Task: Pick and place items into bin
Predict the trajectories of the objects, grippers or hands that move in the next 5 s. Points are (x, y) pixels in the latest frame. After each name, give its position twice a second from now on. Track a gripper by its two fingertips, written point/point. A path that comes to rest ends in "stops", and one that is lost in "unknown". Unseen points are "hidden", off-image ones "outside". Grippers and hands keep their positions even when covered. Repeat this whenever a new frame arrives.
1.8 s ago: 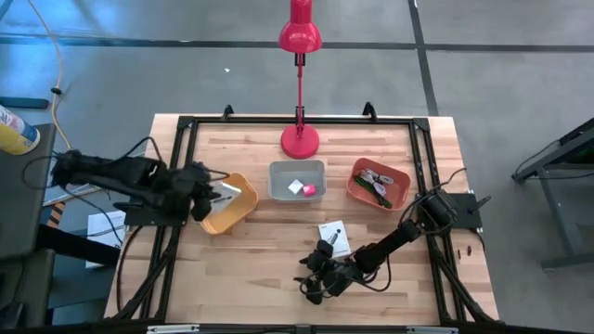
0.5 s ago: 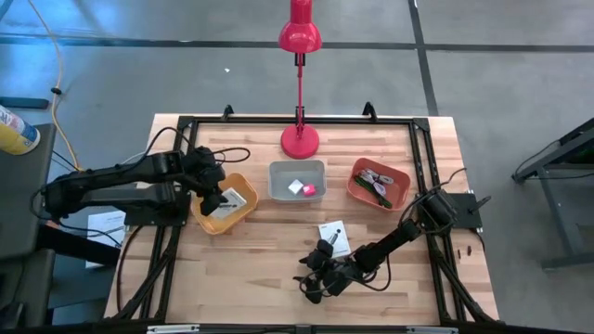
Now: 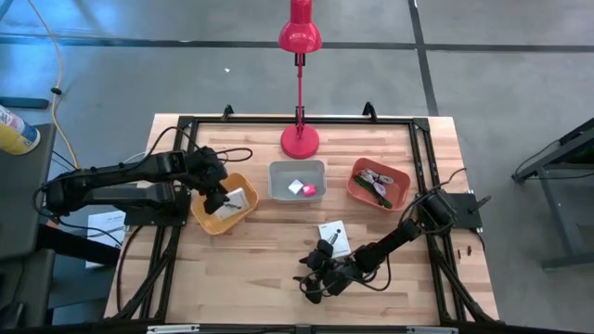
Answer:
white printed product box: (334, 239) (334, 239) (334, 241) (333, 244) (333, 244) (331, 243) (324, 254) (318, 262) stops
robot's left gripper: (227, 194)/(229, 200) (231, 185)/(233, 192) (246, 190)/(246, 199) (271, 233)/(271, 243) (286, 256)/(285, 266) (284, 262)/(283, 272) (285, 266)/(284, 277) (285, 266)/(284, 277) (286, 262)/(287, 272) (287, 275)/(291, 280) (293, 273)/(298, 276)
robot's right gripper: (295, 278)/(299, 264) (296, 279)/(300, 265) (295, 282)/(297, 267) (325, 265)/(330, 250) (338, 256)/(343, 242) (334, 244)/(340, 230) (327, 254)/(333, 241) (319, 265)/(324, 251) (331, 266)/(331, 250) (339, 271)/(336, 256) (332, 269)/(329, 254)

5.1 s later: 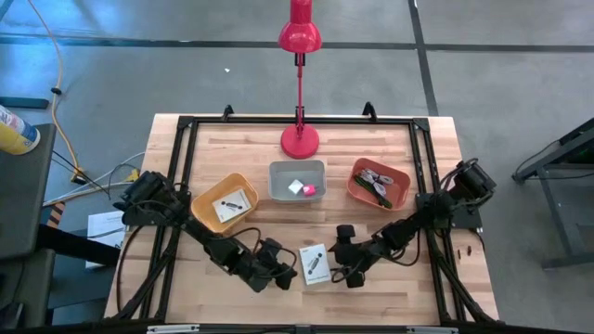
white printed product box: (315, 264) (314, 266) (312, 266) (311, 266) (311, 266) (313, 267) (319, 267) (324, 267) (325, 270) (319, 276) (314, 279)
robot's left gripper: (292, 270)/(297, 274) (289, 265)/(295, 268) (288, 268)/(295, 271) (292, 268)/(298, 271) (292, 267)/(299, 269) (296, 264)/(302, 265) (306, 263)/(313, 265) (306, 264)/(313, 266) (306, 263)/(313, 266) (306, 270)/(312, 273) (297, 276)/(304, 280)
robot's right gripper: (330, 269)/(328, 253) (330, 270)/(327, 255) (325, 271)/(323, 256) (322, 271)/(320, 256) (319, 273)/(317, 258) (323, 274)/(321, 259) (328, 271)/(326, 256) (327, 273)/(325, 257) (342, 268)/(339, 253) (333, 282)/(330, 266) (327, 283)/(325, 268)

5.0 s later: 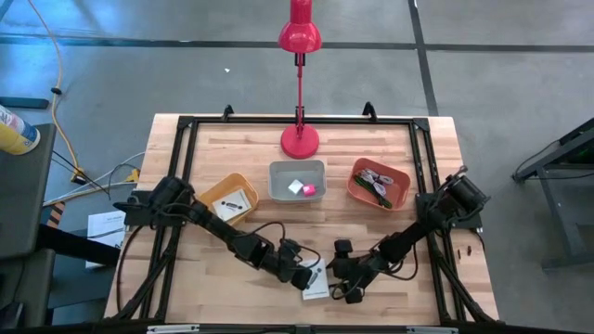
robot's right gripper: (327, 283)/(325, 268) (323, 282)/(322, 266) (324, 279)/(323, 264) (323, 278)/(323, 263) (324, 274)/(325, 259) (326, 272)/(325, 256) (322, 271)/(322, 256) (321, 275)/(320, 259) (320, 281)/(317, 266) stops

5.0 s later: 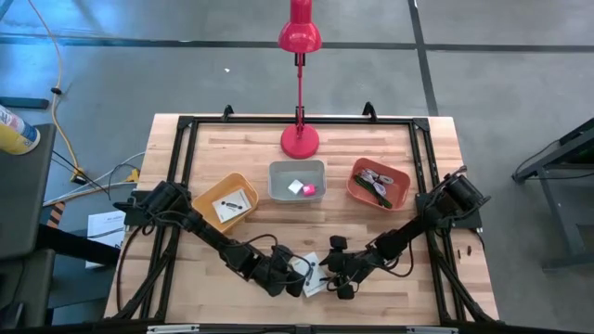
white printed product box: (311, 275) (312, 275) (311, 278) (311, 278) (311, 278) (311, 276) (312, 275) (312, 275) (315, 275) (318, 264) (303, 240)
robot's left gripper: (295, 277)/(302, 281) (298, 283)/(304, 286) (294, 287)/(300, 290) (297, 280)/(304, 282) (299, 277)/(305, 280) (304, 268)/(310, 270) (305, 269)/(310, 272) (308, 270)/(310, 271) (314, 270)/(314, 270) (316, 262)/(316, 263) (300, 239)/(300, 239)

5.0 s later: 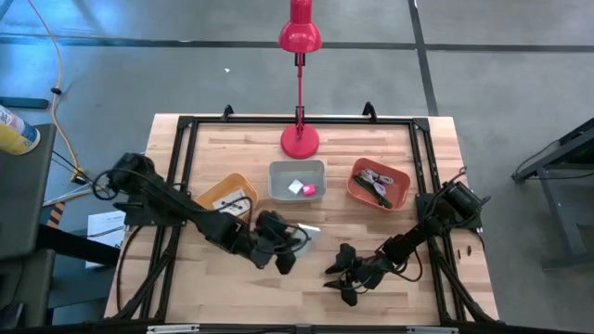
white printed product box: (303, 240) (269, 216) (239, 194) (232, 196) (227, 195) (231, 197) (230, 198) stops
robot's left gripper: (300, 239)/(300, 239) (267, 218)/(267, 218) (237, 196)/(237, 196) (226, 199)/(226, 199) (225, 198)/(225, 198) (227, 198)/(227, 198) (227, 199)/(227, 200) (227, 197)/(230, 204) (224, 191)/(229, 202) (225, 188)/(229, 200) (229, 181)/(233, 192)
robot's right gripper: (325, 287)/(326, 277) (324, 285)/(325, 275) (324, 283)/(324, 274) (323, 281)/(324, 271) (320, 277)/(322, 268) stops

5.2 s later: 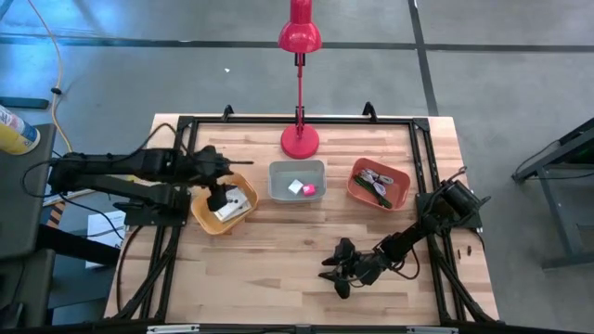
robot's left gripper: (233, 175)/(236, 186) (236, 163)/(237, 177) (247, 154)/(247, 171) (233, 139)/(237, 155) (214, 146)/(217, 161) (205, 156)/(208, 170) (192, 154)/(194, 169) (205, 154)/(208, 169) (212, 155)/(215, 170) (219, 158)/(222, 172) (222, 168)/(225, 182)
robot's right gripper: (319, 274)/(321, 265) (308, 255)/(310, 246) (325, 195)/(327, 183) (336, 165)/(337, 154) (356, 157)/(358, 148) (362, 170)/(365, 162) (370, 169)/(372, 161) (380, 166)/(382, 158) (380, 166)/(382, 158) (380, 169)/(383, 161) (380, 171)/(382, 163)

